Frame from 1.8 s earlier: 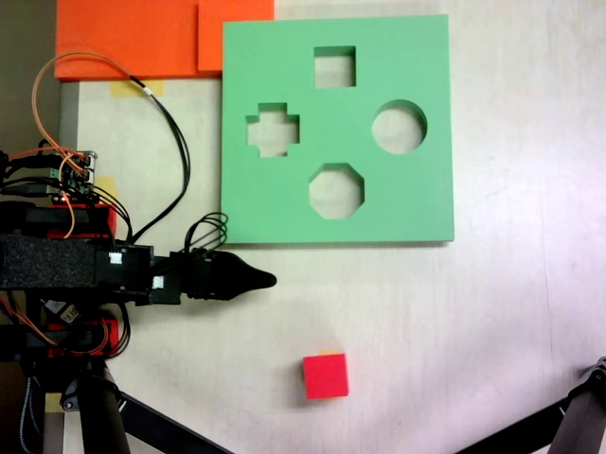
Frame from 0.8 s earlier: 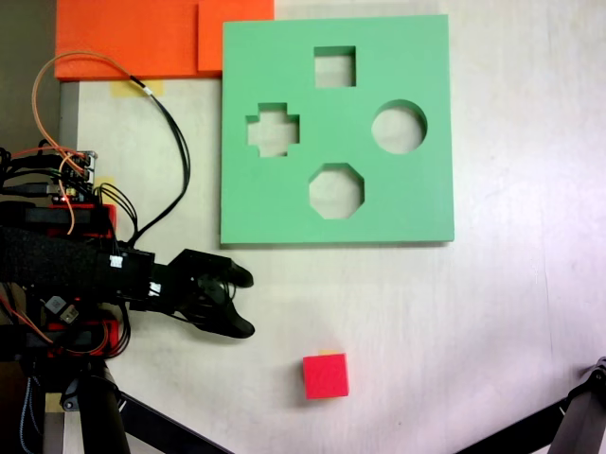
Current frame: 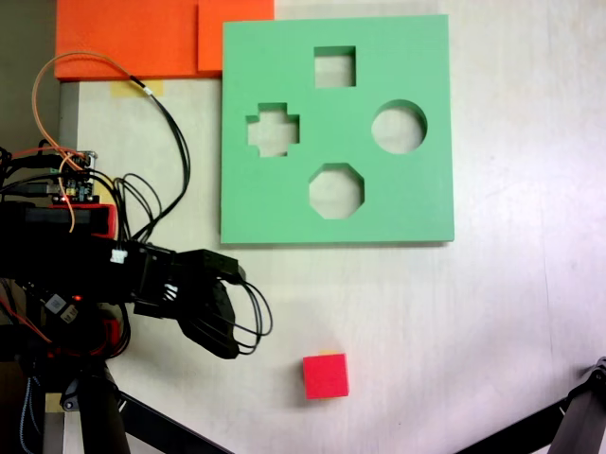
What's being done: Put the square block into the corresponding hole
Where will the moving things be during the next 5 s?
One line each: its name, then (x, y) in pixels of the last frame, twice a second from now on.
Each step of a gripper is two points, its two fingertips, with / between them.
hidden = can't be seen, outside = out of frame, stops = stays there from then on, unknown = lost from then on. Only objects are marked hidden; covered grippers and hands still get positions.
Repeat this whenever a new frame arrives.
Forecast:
black robot gripper: (242, 281)/(235, 354) (270, 308)/(270, 381) (297, 335)/(305, 409) (309, 343)/(318, 416) (317, 346)/(327, 419) (324, 348)/(334, 421) (326, 350)/(334, 420) (324, 353)/(331, 410) (322, 354)/(329, 397) (321, 363)/(325, 407) (317, 363)/(319, 408)

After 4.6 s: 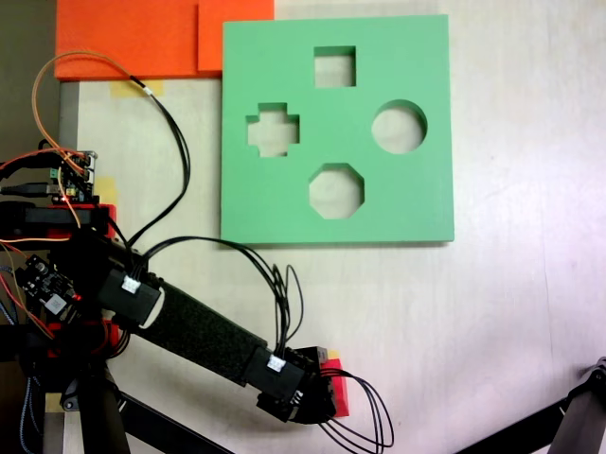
red square block: (324, 388) (319, 385) (314, 383) (309, 380) (330, 310) (356, 230) (354, 151) (341, 112) (333, 83) (347, 64) (337, 58)
black robot gripper: (321, 365)/(324, 410) (316, 362)/(317, 407) (312, 359)/(311, 405) (307, 356)/(304, 403) (329, 286)/(322, 334) (345, 204)/(348, 254) (340, 127)/(352, 175) (328, 89)/(340, 134) (325, 61)/(332, 104) (340, 43)/(345, 85) (333, 36)/(335, 78)

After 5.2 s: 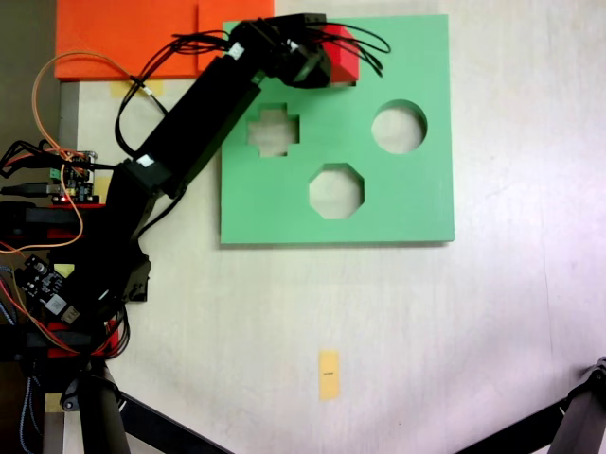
black robot gripper: (330, 33)/(330, 76) (332, 35)/(332, 78) (333, 35)/(333, 78) (332, 34)/(332, 76) (329, 33)/(328, 76) (328, 34)/(326, 76) (330, 36)/(327, 78) (331, 38)/(329, 80) (333, 39)/(332, 82) (338, 41)/(339, 94) (340, 54)/(350, 143)

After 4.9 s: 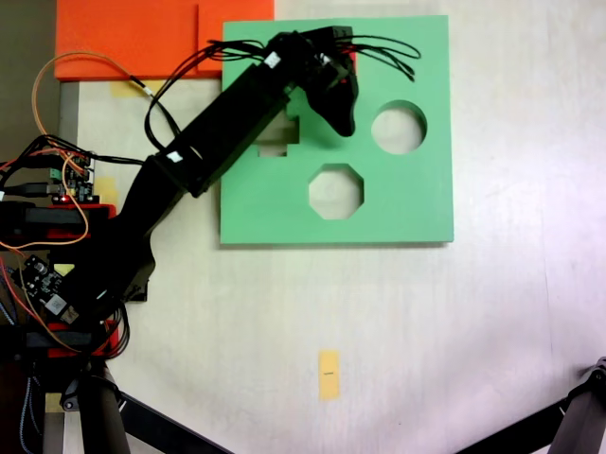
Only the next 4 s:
black robot gripper: (343, 43)/(348, 133) (327, 101)/(355, 181) (299, 183)/(328, 248) (292, 265)/(306, 296) (284, 285)/(292, 291) (274, 282)/(277, 283) stops

